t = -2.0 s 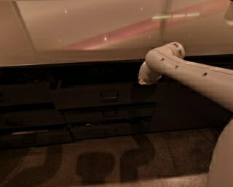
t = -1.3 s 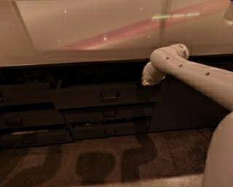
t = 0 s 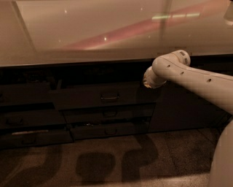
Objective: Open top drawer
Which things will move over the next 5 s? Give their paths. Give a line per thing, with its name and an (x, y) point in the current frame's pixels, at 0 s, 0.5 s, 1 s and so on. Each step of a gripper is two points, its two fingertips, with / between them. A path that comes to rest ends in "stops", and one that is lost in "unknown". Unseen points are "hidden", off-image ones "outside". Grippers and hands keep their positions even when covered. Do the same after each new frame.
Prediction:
dark drawer with metal handle: (108, 92) (108, 93) (108, 93) (108, 93) (109, 94) (109, 96) (109, 96) (109, 97) (109, 99) (109, 103) (110, 106)
green chip bag: hidden hidden hidden hidden hidden (99, 73) (99, 74) (99, 74) (99, 77) (99, 82) (99, 85)
robot gripper: (146, 87)/(145, 76) (146, 85)/(146, 75) (146, 84)/(147, 74) (146, 83)/(148, 73) (148, 85)/(150, 73) (150, 87)/(152, 72) (151, 88)/(153, 72) (153, 89)/(155, 72) (154, 93)/(158, 69) (155, 99)/(160, 66) (154, 99)/(163, 61)

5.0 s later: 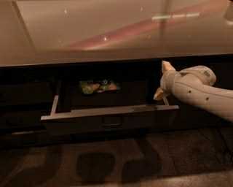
robot gripper: (154, 99)/(163, 61) (162, 93)/(172, 54) (160, 96)/(170, 56) (154, 100)/(164, 62) (151, 100)/(162, 62) (151, 103)/(162, 65) (157, 106)/(168, 68) (163, 113)/(175, 72) (169, 119)/(182, 77) (162, 109)/(178, 66) (163, 104)/(179, 61)

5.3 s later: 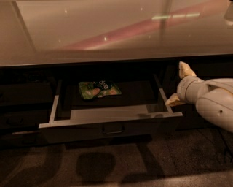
dark drawer with metal handle: (110, 111) (110, 111) (110, 111) (110, 111) (110, 111) (110, 114) (110, 118) (111, 123) (111, 130) (111, 136) (111, 136)
green chip bag: (99, 89) (99, 89) (99, 89) (99, 89) (99, 90) (99, 92) (100, 97) (100, 102) (100, 109) (100, 115) (100, 115)
robot gripper: (165, 105)/(180, 62) (169, 106)/(180, 66) (169, 107)/(179, 69) (163, 109)/(170, 69) (156, 112)/(159, 72) (153, 117)/(153, 77) (158, 124)/(158, 83) (163, 132)/(163, 90) (169, 142)/(170, 98) (173, 150)/(174, 105) (173, 150)/(174, 105)

